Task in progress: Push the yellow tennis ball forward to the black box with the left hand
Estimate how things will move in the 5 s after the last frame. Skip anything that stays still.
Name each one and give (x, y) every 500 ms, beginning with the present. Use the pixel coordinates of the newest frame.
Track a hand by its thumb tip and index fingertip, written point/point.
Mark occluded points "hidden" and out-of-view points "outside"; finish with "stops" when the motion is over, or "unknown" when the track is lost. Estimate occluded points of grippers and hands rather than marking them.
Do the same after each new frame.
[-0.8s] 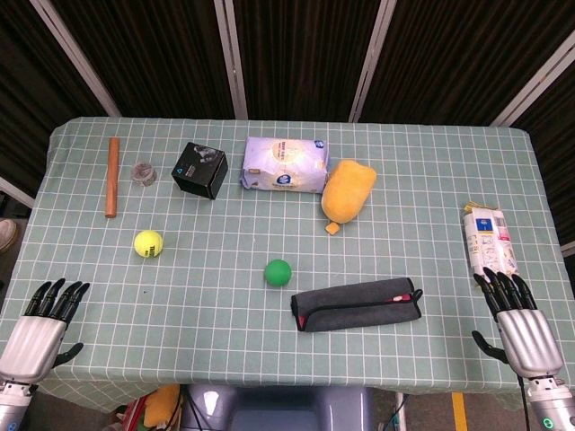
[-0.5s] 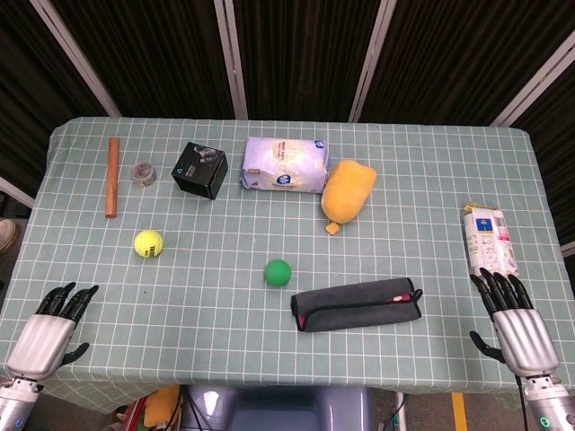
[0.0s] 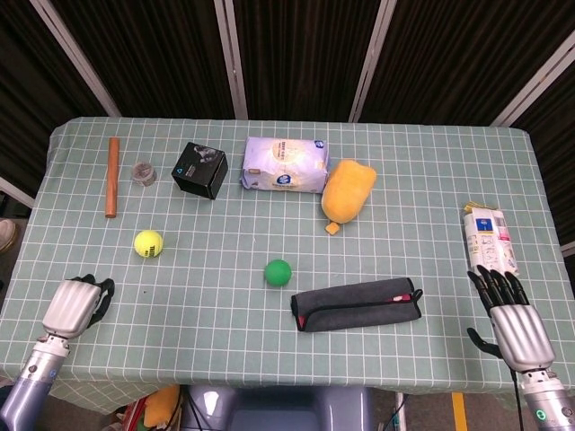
yellow tennis ball: (148, 243) (148, 243) (149, 242) (150, 236) (157, 224) (162, 224) (164, 214) (172, 207) (178, 201) (182, 195) (189, 189)
left robot hand: (111, 282)/(102, 287) (127, 269)/(118, 274) (140, 258)/(132, 263) (149, 251)/(142, 255) (163, 242)/(155, 246) (163, 236)/(155, 241) (169, 229)/(162, 233) (172, 242)/(173, 230) (172, 243)/(178, 224) (178, 223)/(178, 215) (190, 211)/(188, 207)
right robot hand: (469, 330)/(469, 272) (471, 327)/(472, 269) (472, 325)/(474, 268) (470, 325)/(472, 267) (471, 322)/(473, 265) (464, 321)/(469, 264) (482, 332)/(489, 276) (491, 331)/(499, 273) (498, 328)/(508, 270) (503, 323)/(515, 265) (505, 318)/(519, 261)

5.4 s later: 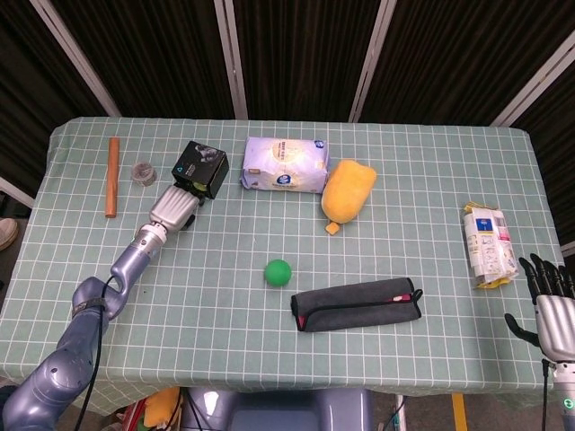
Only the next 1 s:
left robot hand: (193, 217)/(198, 204) (181, 219)/(192, 191) (177, 256)/(200, 213)

